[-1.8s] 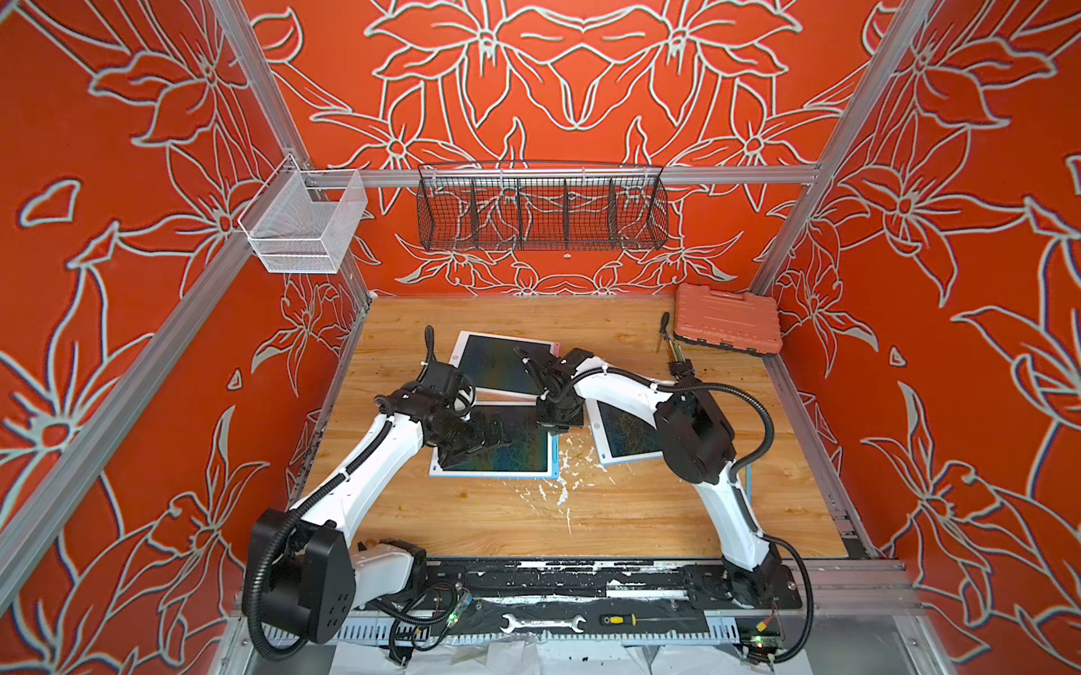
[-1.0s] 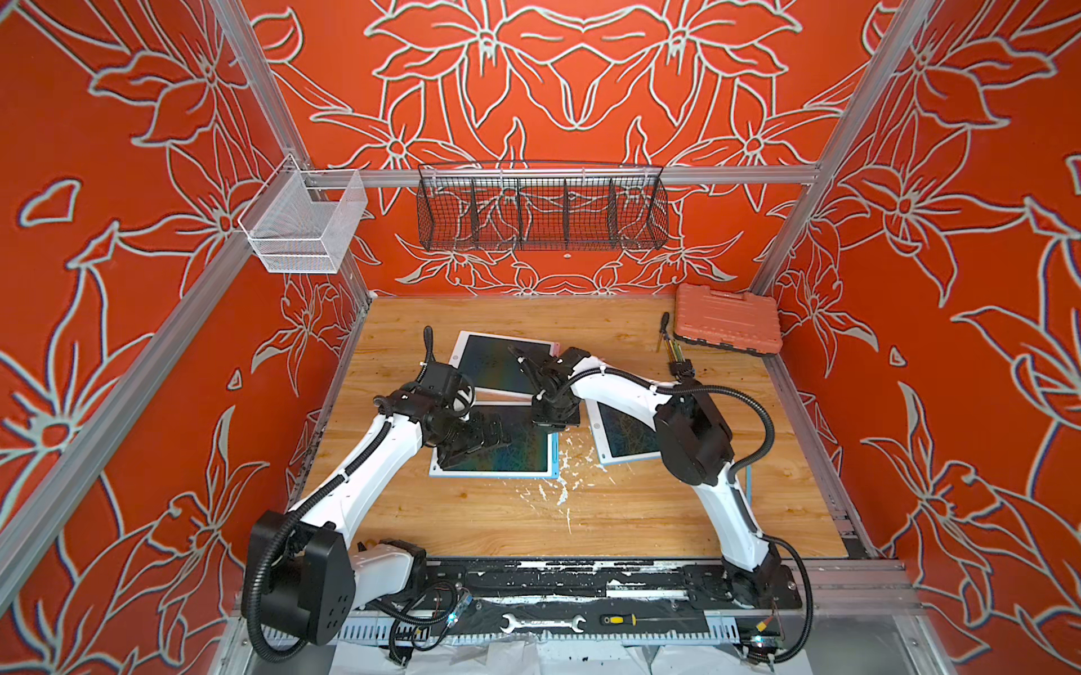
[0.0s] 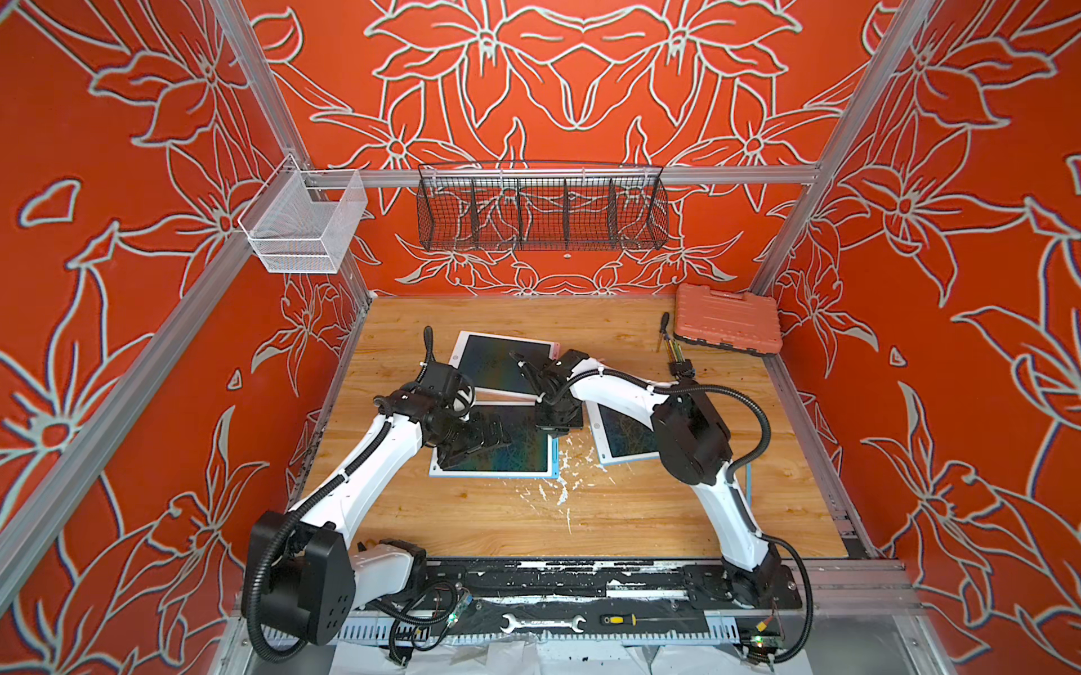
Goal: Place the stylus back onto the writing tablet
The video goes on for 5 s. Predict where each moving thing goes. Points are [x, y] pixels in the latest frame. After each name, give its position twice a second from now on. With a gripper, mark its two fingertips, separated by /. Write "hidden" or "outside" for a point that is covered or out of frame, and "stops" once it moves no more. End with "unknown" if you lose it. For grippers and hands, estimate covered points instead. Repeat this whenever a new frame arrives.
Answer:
robot's left gripper: [472, 458]/[510, 442] [472, 458]/[509, 442] [472, 458]/[510, 442] [475, 460]/[512, 444] [493, 467]/[532, 454] [530, 442]/[569, 428] [560, 430]/[599, 417] [575, 429]/[614, 417] [573, 435]/[612, 424] [566, 438]/[604, 428] [559, 438]/[597, 427]
robot's right gripper: [554, 436]/[554, 436] [554, 437]/[555, 437] [550, 426]/[555, 426] [554, 409]/[576, 410] [574, 405]/[611, 403] [617, 398]/[658, 400] [639, 396]/[679, 397] stops

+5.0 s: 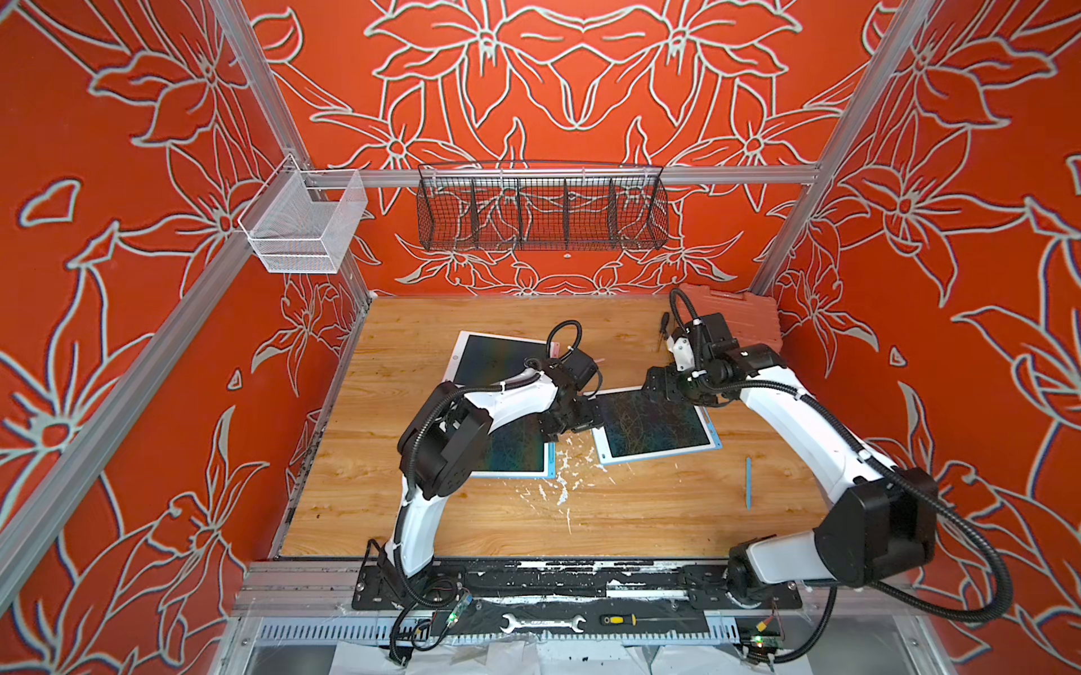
blue-edged writing tablet: [492, 440] [473, 440] [457, 440] [443, 439] [430, 439] [419, 439] [409, 439] [400, 439] stops
robot's left gripper: [559, 438]/[597, 427] [542, 439]/[579, 426] [524, 438]/[561, 423] [511, 434]/[546, 417] [497, 433]/[531, 414] [485, 433]/[519, 413] [475, 433]/[508, 412] [467, 434]/[500, 412] [466, 434]/[500, 412] stops

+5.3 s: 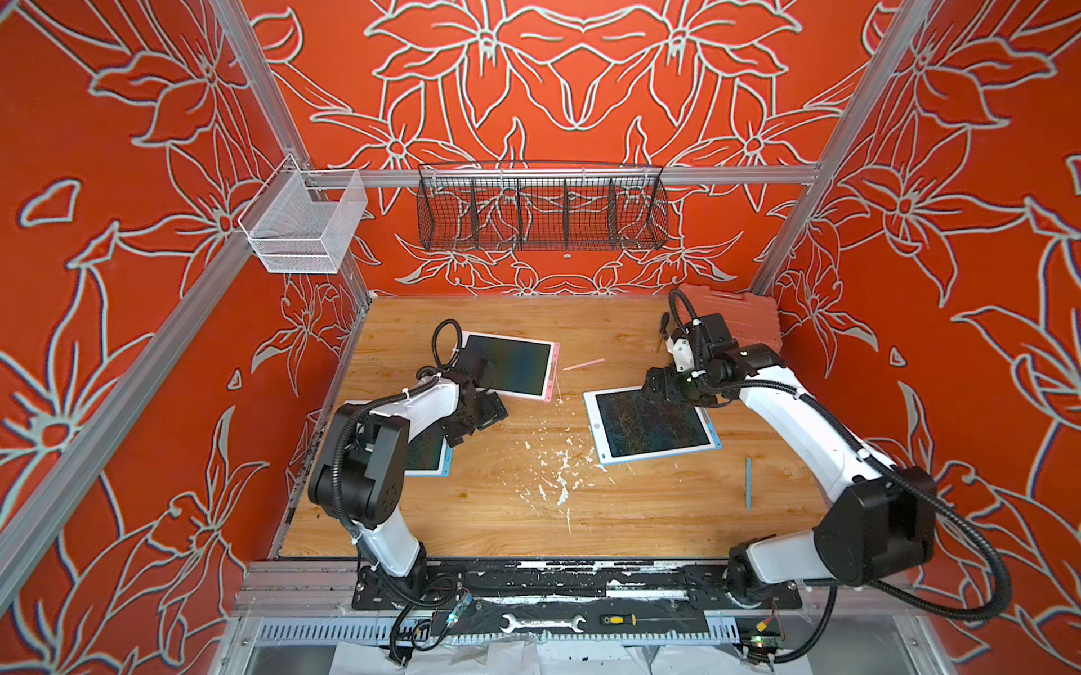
robot's left gripper: [463, 438]/[499, 418] [511, 418]/[548, 405] [530, 432]/[569, 422] [530, 441]/[570, 435] [542, 433]/[581, 426] [561, 430]/[599, 420] [575, 428]/[612, 418] [582, 425]/[619, 415] [584, 425]/[621, 415] [585, 425]/[622, 416] [580, 434]/[618, 426]
robot's right gripper: [643, 393]/[681, 397] [650, 395]/[690, 401] [670, 397]/[709, 409] [679, 396]/[718, 413] [688, 390]/[725, 409] [688, 390]/[722, 408] [683, 393]/[715, 411] [680, 395]/[711, 413] [680, 401]/[709, 419] [679, 408]/[707, 425] [672, 418]/[701, 435]

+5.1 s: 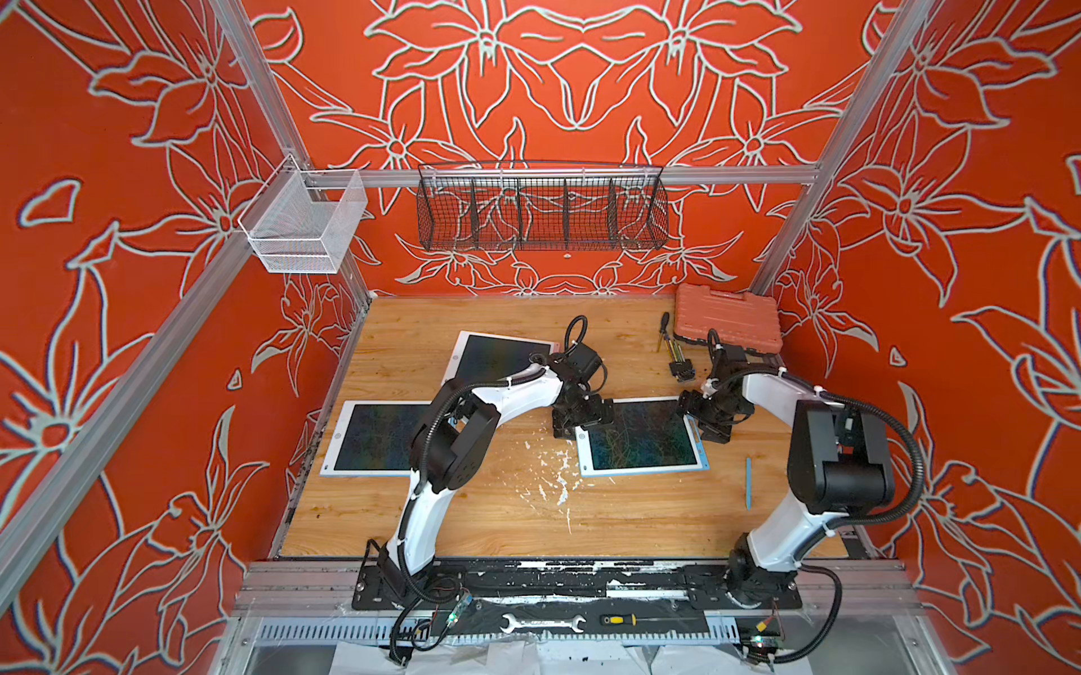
blue-edged writing tablet: [640, 435] [625, 447] [612, 456] [602, 460] stops
robot's left gripper: [578, 438]/[617, 430] [561, 453]/[601, 446] [545, 464]/[585, 458] [530, 468]/[570, 460] [525, 469]/[565, 459] [520, 465]/[558, 452] [518, 464]/[556, 451] [521, 461]/[559, 448] [522, 460]/[560, 448] [521, 458]/[559, 446] [523, 444]/[563, 436]
robot's right gripper: [670, 420]/[699, 437] [655, 432]/[685, 447] [639, 444]/[670, 458] [631, 450]/[662, 462] [627, 452]/[659, 464] [621, 438]/[654, 451] [624, 433]/[657, 445] [624, 439]/[657, 449] [621, 439]/[653, 449] [621, 435]/[654, 445] [637, 423]/[672, 434]

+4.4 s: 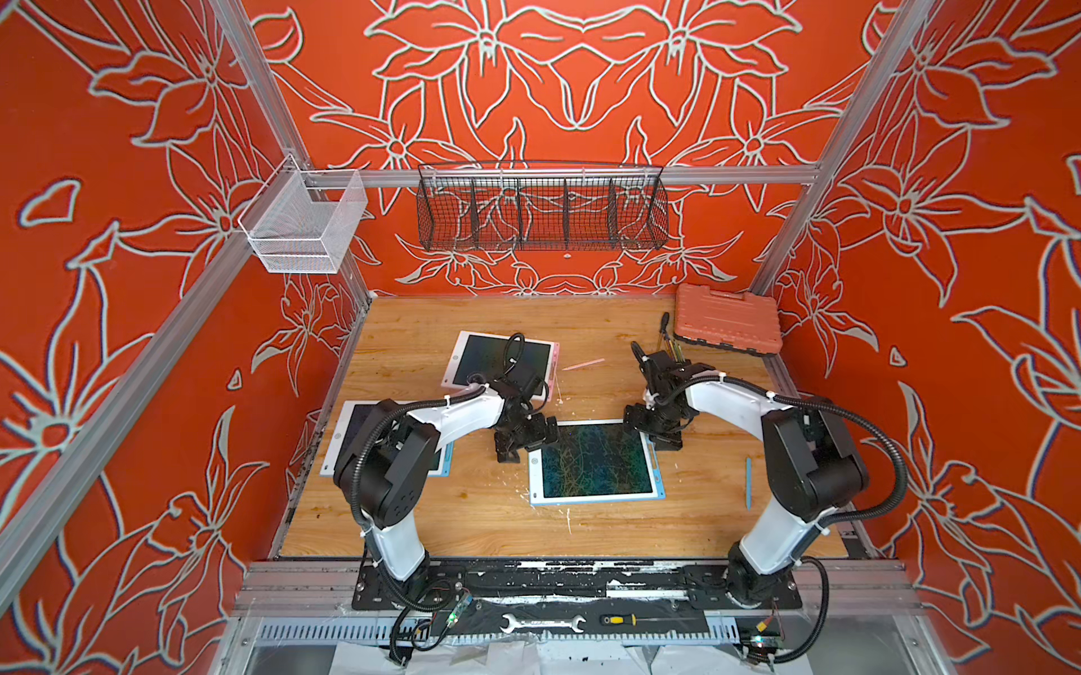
blue stylus: [748, 483] [748, 483] [748, 483] [748, 483] [748, 483] [746, 482] [742, 481] [738, 479] [729, 471] [721, 464] [713, 461]
robot's left gripper: [521, 460]/[559, 447] [521, 448]/[561, 439] [538, 438]/[578, 436] [542, 440]/[581, 442] [543, 433]/[582, 436] [542, 431]/[582, 432] [543, 428]/[583, 428] [542, 432]/[581, 431] [542, 433]/[581, 431] [543, 431]/[583, 429] [552, 423]/[591, 421]
robot's right gripper: [621, 438]/[654, 448] [631, 425]/[666, 435] [673, 425]/[709, 441] [708, 441]/[744, 464] [723, 453]/[758, 479] [725, 458]/[758, 484] [725, 462]/[753, 485] [725, 464]/[740, 478] [717, 464]/[727, 472] [715, 464]/[720, 468] [709, 460]/[713, 462]

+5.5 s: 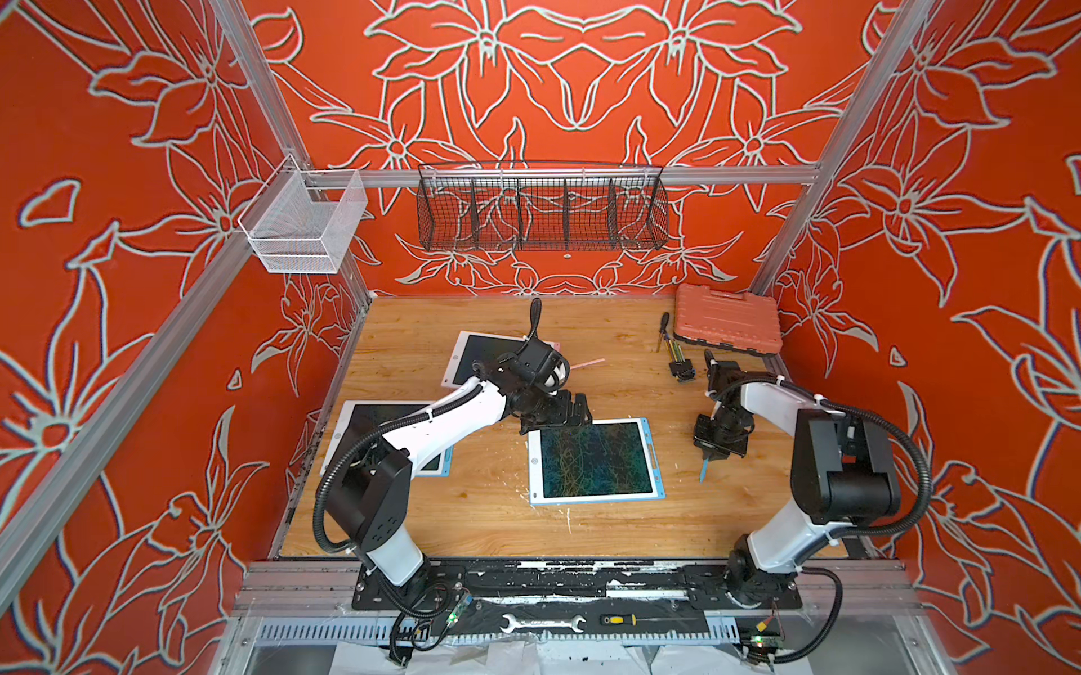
blue stylus: [706, 457] [695, 453] [688, 450] stops
robot's left gripper: [552, 425]/[591, 422] [553, 427]/[592, 424] [553, 427]/[593, 424] [554, 424]/[594, 421] [555, 427]/[596, 426] [591, 433]/[630, 446] [613, 429]/[649, 450] stops
robot's right gripper: [704, 457]/[707, 458] [693, 452]/[696, 453] [682, 449]/[687, 450] [675, 439]/[686, 441] [675, 440]/[686, 442] [676, 446]/[687, 448] stops

